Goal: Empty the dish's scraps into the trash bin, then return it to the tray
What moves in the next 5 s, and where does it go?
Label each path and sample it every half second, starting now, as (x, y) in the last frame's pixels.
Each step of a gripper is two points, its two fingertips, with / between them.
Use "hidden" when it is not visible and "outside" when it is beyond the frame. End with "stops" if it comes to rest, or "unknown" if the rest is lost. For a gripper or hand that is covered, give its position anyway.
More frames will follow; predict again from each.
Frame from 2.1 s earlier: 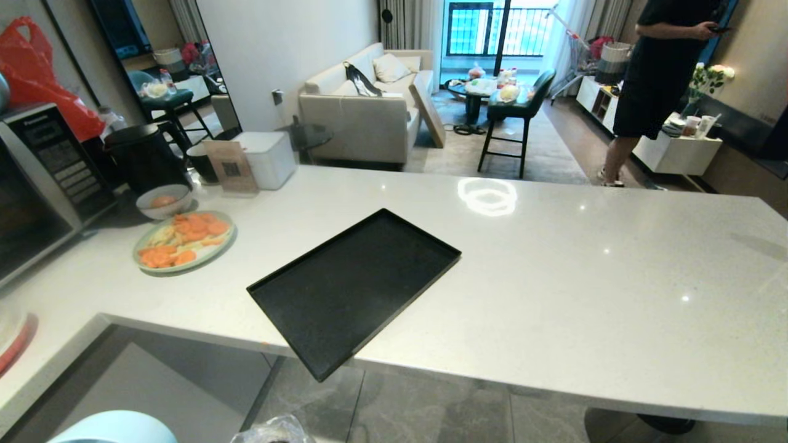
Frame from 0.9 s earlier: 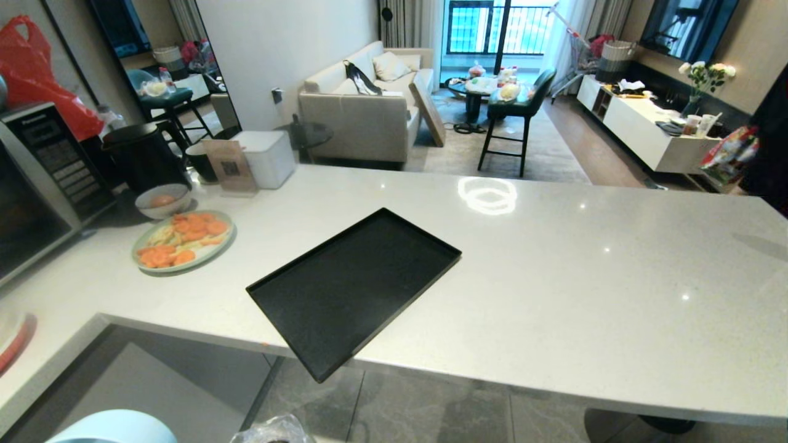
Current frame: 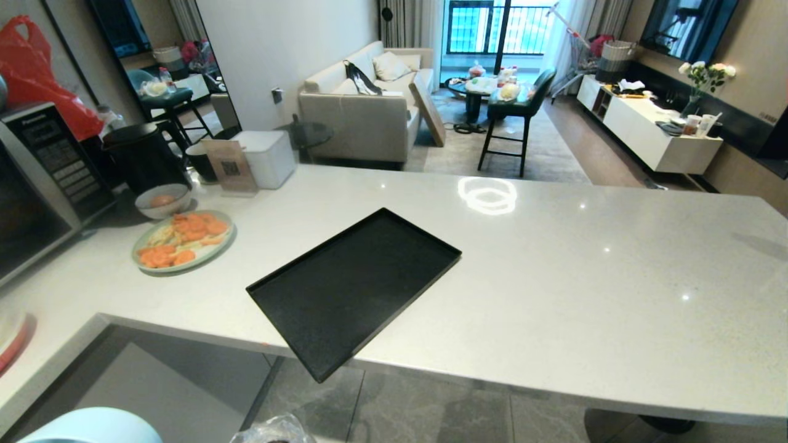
light blue bowl: (94, 433) (96, 439) (118, 428) (157, 387) (203, 327) (250, 297) (295, 280) (322, 277) (344, 271) (345, 270) (337, 270)
robot's left gripper: outside outside outside (117, 375)/(120, 375) (168, 309)/(171, 309) (220, 277)/(222, 277) (273, 266)/(275, 267) (302, 269)/(303, 269) (323, 255)/(325, 256) (324, 258)/(325, 258) (314, 260)/(315, 260)

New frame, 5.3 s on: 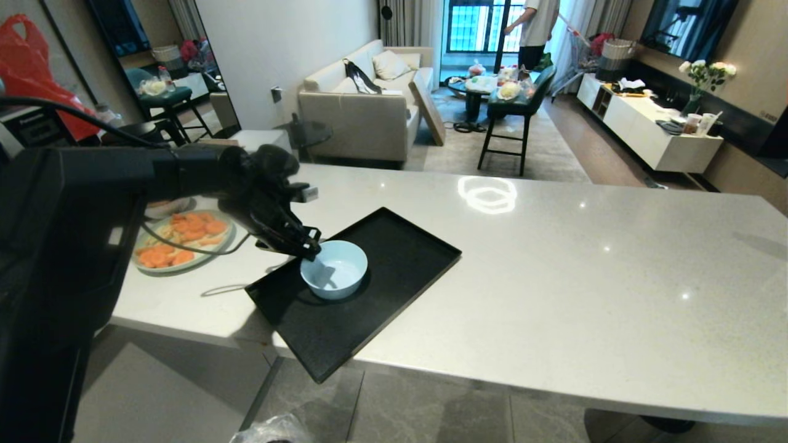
robot's left gripper: (312, 260)/(314, 260) (300, 255)/(326, 260) (286, 240)/(325, 246) (271, 231)/(318, 237) (240, 231)/(280, 235) (213, 247)/(215, 248) (120, 325)/(122, 325) (70, 438)/(72, 438) outside stops

